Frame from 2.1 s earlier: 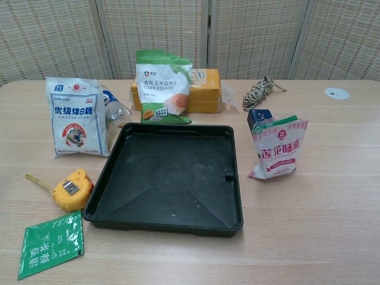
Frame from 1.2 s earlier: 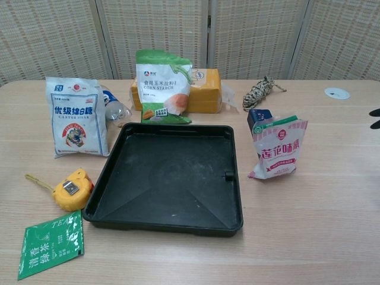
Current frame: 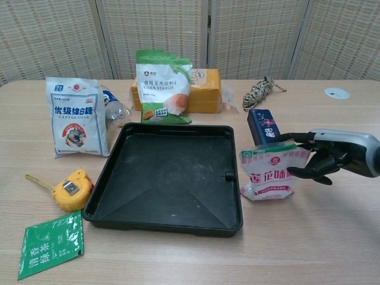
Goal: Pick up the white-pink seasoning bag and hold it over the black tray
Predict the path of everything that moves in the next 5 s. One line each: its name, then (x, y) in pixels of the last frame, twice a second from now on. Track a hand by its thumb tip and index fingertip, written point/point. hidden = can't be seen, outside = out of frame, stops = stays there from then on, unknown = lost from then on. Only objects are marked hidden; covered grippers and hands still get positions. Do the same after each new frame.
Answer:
white-pink seasoning bag: (273, 172) (279, 190) (279, 186) (279, 183) (278, 182) (279, 179) (278, 189) (269, 224) (270, 235) (270, 235) (266, 234)
five-fingered robot hand: (288, 170)/(273, 140) (300, 192)/(284, 156) (316, 198)/(292, 153) (303, 186)/(276, 139) (289, 172)/(279, 148) (304, 154)/(292, 148) (320, 168)/(301, 169) (315, 194)/(290, 205) (321, 193)/(289, 182) (313, 230)/(265, 165) (300, 238)/(245, 181)

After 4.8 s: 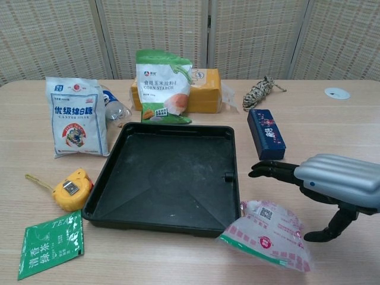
white-pink seasoning bag: (271, 235) (259, 233) (269, 226) (276, 197) (264, 146) (231, 128) (214, 131) (211, 132) stops
five-fingered robot hand: (305, 237)/(249, 175) (293, 239)/(239, 192) (299, 235)/(262, 196) (303, 215)/(276, 178) (286, 167)/(266, 131) (253, 141)/(233, 113) (238, 134)/(215, 115) (236, 132)/(212, 116) (235, 132)/(214, 118) (233, 135)/(212, 120) (233, 134)/(213, 120)

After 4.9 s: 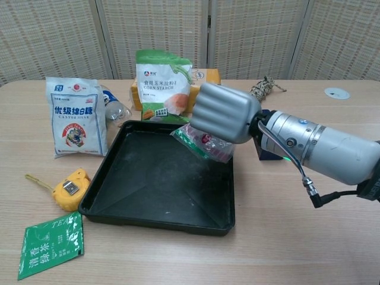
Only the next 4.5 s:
white-pink seasoning bag: (211, 134) (215, 135) (211, 137) (216, 134) (218, 135) (229, 133) (254, 136) (264, 150) (251, 154) (253, 151)
five-fingered robot hand: (232, 134)/(213, 120) (235, 134)/(216, 121) (230, 137)/(213, 123) (233, 135)/(217, 121) (237, 140)/(219, 121) (244, 144)/(231, 120) (259, 152)/(259, 125) (266, 164)/(270, 138) (259, 165)/(258, 135) (267, 157)/(253, 116)

